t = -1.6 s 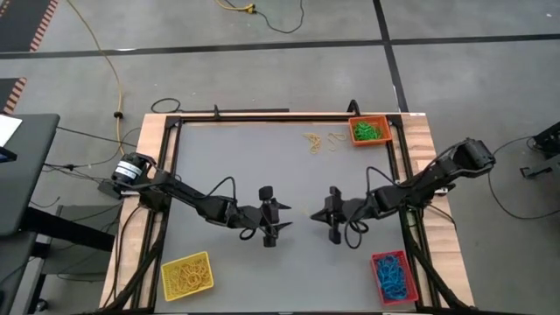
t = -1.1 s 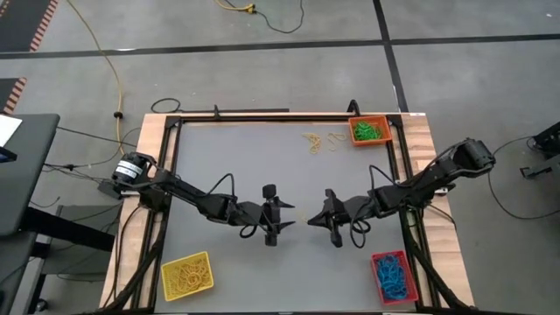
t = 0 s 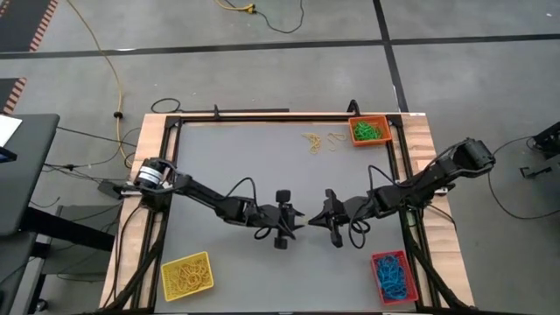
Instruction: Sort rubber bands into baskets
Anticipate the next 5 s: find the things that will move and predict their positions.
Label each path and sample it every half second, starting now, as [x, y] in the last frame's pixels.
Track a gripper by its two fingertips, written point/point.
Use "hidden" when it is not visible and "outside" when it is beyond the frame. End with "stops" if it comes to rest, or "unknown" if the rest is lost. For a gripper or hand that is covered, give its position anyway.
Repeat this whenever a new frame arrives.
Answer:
yellow rubber band: [304, 222] [294, 221] [283, 221] [255, 234] [223, 250] [191, 266] [185, 274] hidden hidden hidden hidden
robot's left gripper: [304, 216]/[304, 225] [302, 223]/[302, 223] [288, 218]/[288, 218] [242, 233]/[242, 233] [200, 268]/[200, 268] [185, 271]/[185, 271] [179, 277]/[179, 277] [176, 274]/[176, 287] [178, 274]/[177, 295] [203, 241]/[205, 262] [231, 235]/[233, 255]
robot's right gripper: [309, 224]/[309, 224] [309, 224]/[309, 223] [310, 227]/[310, 221] [308, 218]/[309, 207] [308, 217]/[309, 206] [308, 217]/[310, 206] [308, 217]/[310, 206] [309, 218]/[311, 206] [319, 216]/[323, 206] [327, 212]/[332, 203] [336, 209]/[342, 202]

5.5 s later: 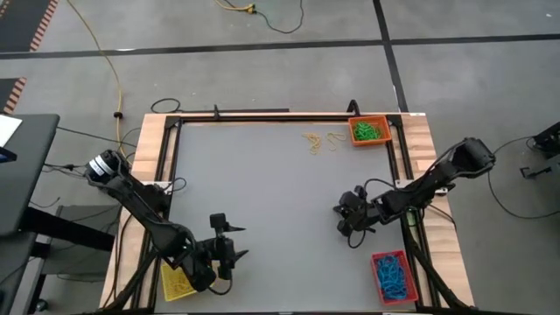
yellow rubber band: [335, 211] [321, 220] [312, 227] [310, 228] [309, 228] [308, 228] [307, 227] [305, 226] [288, 223] [252, 234] [214, 256]
robot's left gripper: [246, 230]/[248, 250] [256, 223]/[259, 243] [282, 221]/[284, 240] [305, 214]/[306, 232] [309, 218]/[309, 228] [300, 225]/[299, 230] [299, 223]/[297, 238] [301, 227]/[301, 228] [291, 223]/[291, 223] [253, 232]/[253, 232] [210, 256]/[210, 256]
robot's right gripper: [335, 210]/[335, 210] [320, 218]/[320, 218] [311, 223]/[311, 223] stops

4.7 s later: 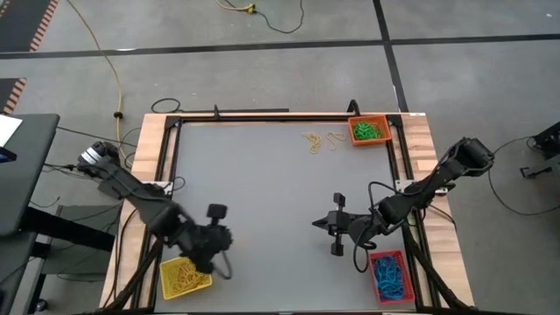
yellow rubber band: [233, 242] [202, 265] [197, 270] [194, 272] hidden hidden hidden hidden hidden hidden hidden
robot's left gripper: [232, 241]/[232, 241] [200, 264]/[200, 264] [191, 273]/[191, 273] [188, 269]/[188, 272] [201, 265]/[201, 277] [226, 257]/[227, 270] [245, 250]/[246, 263] [251, 243]/[253, 255] [255, 245]/[256, 258] stops
robot's right gripper: [313, 225]/[313, 224] [313, 224]/[313, 224] [313, 224]/[313, 223] [313, 220]/[313, 218] [316, 195]/[318, 191] [316, 167]/[324, 158] [325, 147]/[334, 141] [331, 136]/[339, 132] [320, 138]/[328, 133] [322, 140]/[330, 135] [326, 140]/[328, 139]

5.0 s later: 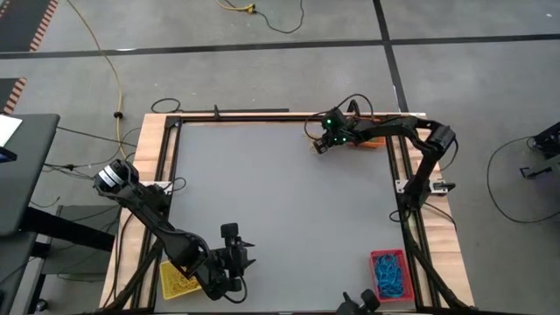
yellow rubber band: hidden hidden hidden [308, 173] [297, 206] [285, 231] [280, 242] [282, 242] [285, 241] [263, 247] [234, 254]
robot's left gripper: [255, 246]/[256, 258] [255, 245]/[256, 258] [255, 245]/[256, 257] [257, 236]/[258, 248] [268, 221]/[270, 234] [285, 219]/[286, 237] [286, 233]/[283, 250] [285, 233]/[284, 244] [283, 240]/[283, 240] [273, 236]/[273, 236] [236, 247]/[236, 247]
robot's right gripper: [326, 140]/[328, 139] [330, 141]/[330, 140] [331, 132]/[331, 132] [318, 153]/[318, 153] [302, 208]/[302, 208] [291, 234]/[291, 233] [286, 244]/[286, 243] [288, 243]/[288, 242] [290, 243]/[290, 242] [290, 242]/[289, 237] [286, 236]/[286, 221]

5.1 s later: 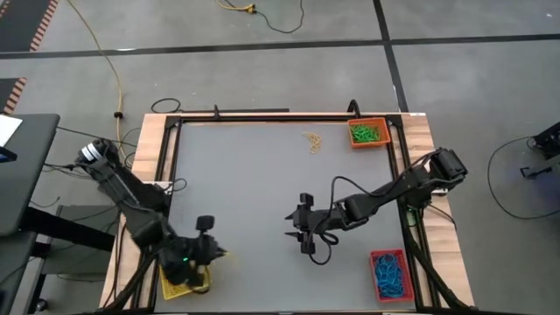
yellow rubber band: [228, 255] [188, 273] stops
robot's left gripper: [226, 253]/[226, 253] [188, 273]/[188, 273] [182, 268]/[182, 268] [184, 273]/[184, 275] [185, 271]/[184, 283] [185, 270]/[183, 283] [189, 261]/[186, 274] [201, 251]/[198, 264] [220, 219]/[223, 232] [246, 210]/[247, 223] [256, 198]/[256, 210]
robot's right gripper: [286, 234]/[286, 219] [285, 233]/[285, 219] [285, 233]/[285, 219] [285, 233]/[286, 219] [286, 230]/[288, 216] [292, 221]/[296, 208] [292, 222]/[297, 209] [289, 220]/[295, 208] [286, 209]/[292, 198] [284, 184]/[291, 174] [294, 158]/[302, 149]

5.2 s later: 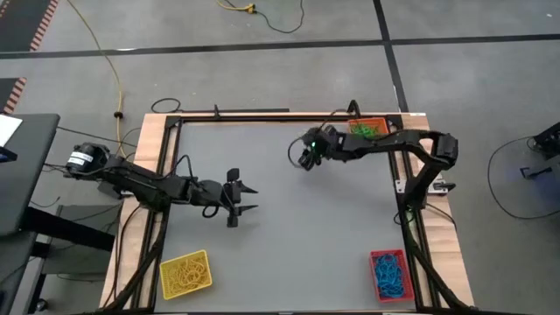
tangled yellow rubber bands: hidden hidden [312, 142] [312, 142] [312, 142] hidden hidden [318, 163] [318, 164] hidden [324, 163]
robot's left gripper: [258, 194]/[258, 205] [264, 186]/[263, 198] [278, 199]/[277, 209] [278, 200]/[277, 211] [278, 200]/[277, 211] [278, 203]/[277, 213] [278, 206]/[277, 216] stops
robot's right gripper: [304, 150]/[311, 142] [307, 134]/[314, 128] [301, 133]/[308, 126] [305, 135]/[310, 129] [301, 132]/[301, 132] [309, 129]/[310, 128] [314, 135]/[315, 135] [314, 137]/[318, 131] [314, 156]/[317, 149] [316, 164]/[317, 162] [311, 153]/[311, 153]

